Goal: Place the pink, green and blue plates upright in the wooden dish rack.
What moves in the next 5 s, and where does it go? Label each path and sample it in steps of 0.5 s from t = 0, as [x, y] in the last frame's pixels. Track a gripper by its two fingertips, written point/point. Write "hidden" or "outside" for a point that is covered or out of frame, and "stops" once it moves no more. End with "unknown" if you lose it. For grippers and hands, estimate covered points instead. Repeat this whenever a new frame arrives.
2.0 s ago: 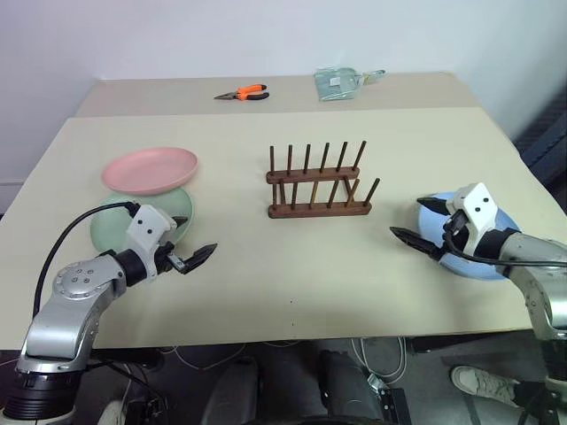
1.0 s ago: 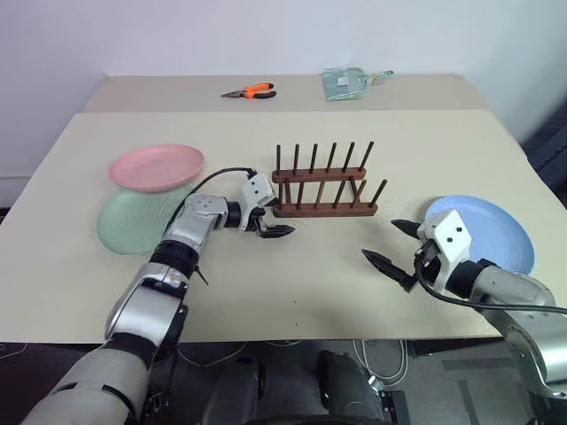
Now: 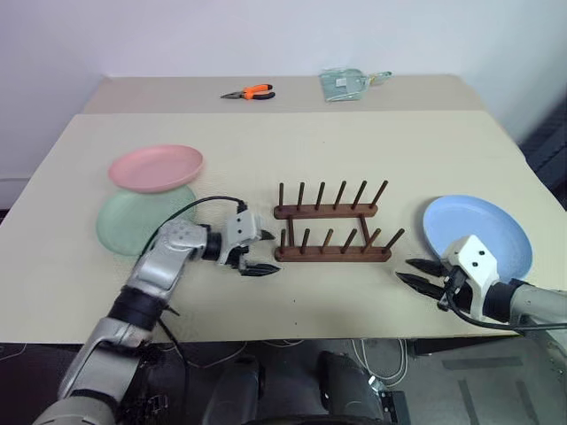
wooden dish rack: [334, 228] [337, 222] [332, 205] [328, 188] stops
pink plate: [154, 169] [154, 169] [154, 169] [154, 169] [195, 140] [245, 104] [309, 90] [336, 95] [375, 91] [384, 113] [382, 151]
left gripper: [281, 268]/[276, 237] [265, 263]/[257, 257] [242, 215]/[223, 212] [220, 167]/[189, 168] [185, 112]/[157, 122] [215, 108]/[198, 113] [255, 102]/[247, 103] [239, 70]/[229, 72] [246, 128]/[218, 126] [302, 242]/[284, 212] [299, 246]/[276, 213]
right gripper: [395, 273]/[405, 260] [370, 280]/[376, 271] [352, 262]/[366, 241] [333, 244]/[356, 211] [322, 219]/[344, 179] [310, 191]/[333, 143] [300, 172]/[316, 125] [327, 160]/[331, 141] [362, 132]/[368, 128] [382, 123]/[386, 121] [402, 112]/[417, 107]

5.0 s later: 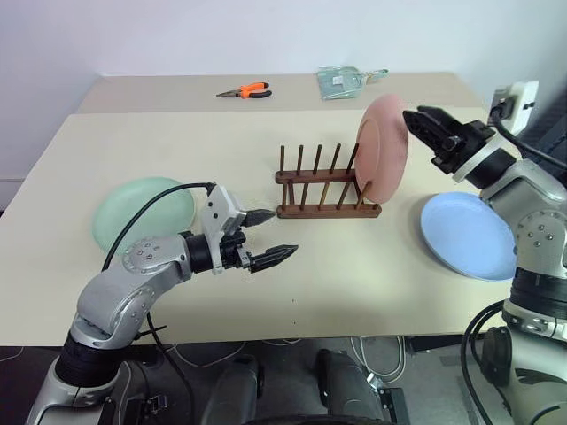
green plate: [144, 217] [144, 217] [148, 214] [260, 116] [286, 109] [340, 88] [346, 110] [340, 147] [338, 155] stops
blue plate: [474, 236] [474, 236] [474, 236] [474, 236] [474, 236] [474, 236] [474, 236] [474, 236] [474, 236] [472, 206] [463, 56]
left gripper: [299, 246]/[276, 213] [119, 166]/[89, 175] [134, 227]/[127, 224] [206, 110]/[200, 112] [228, 121]/[221, 121] [251, 219]/[242, 209] [278, 250]/[269, 238] [284, 253]/[275, 241] [296, 256]/[288, 242] [293, 252]/[285, 239] [262, 231]/[253, 220]
right gripper: [402, 112]/[417, 107] [324, 176]/[342, 111] [271, 228]/[281, 176] [275, 212]/[286, 159] [295, 168]/[294, 162] [337, 117]/[341, 115] [347, 113]/[355, 110] [361, 106]/[385, 91] [404, 216]/[436, 195] [418, 215]/[435, 205] [440, 36]/[450, 34]

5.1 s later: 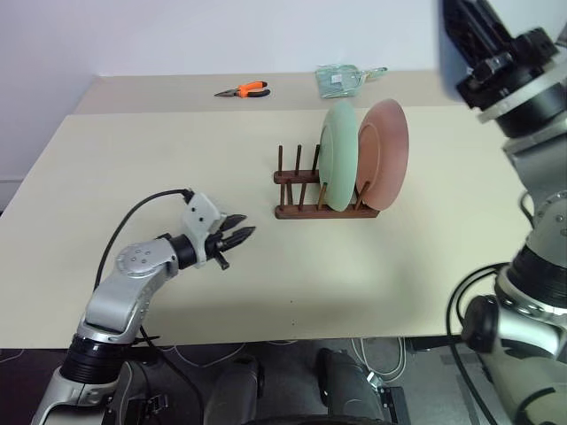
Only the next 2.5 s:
pink plate: [381, 155] [378, 155] [385, 161] [390, 165] stops
blue plate: [461, 27] [313, 88] [300, 117] [302, 124] [301, 138] [300, 152]
left gripper: [256, 227]/[247, 216] [222, 224]/[211, 215] [218, 225]/[206, 216] [221, 226]/[210, 217] [223, 227]/[212, 219] [225, 229]/[215, 221]
right gripper: [445, 0]/[454, 0] [310, 49]/[315, 48] [292, 77]/[297, 75] outside outside outside

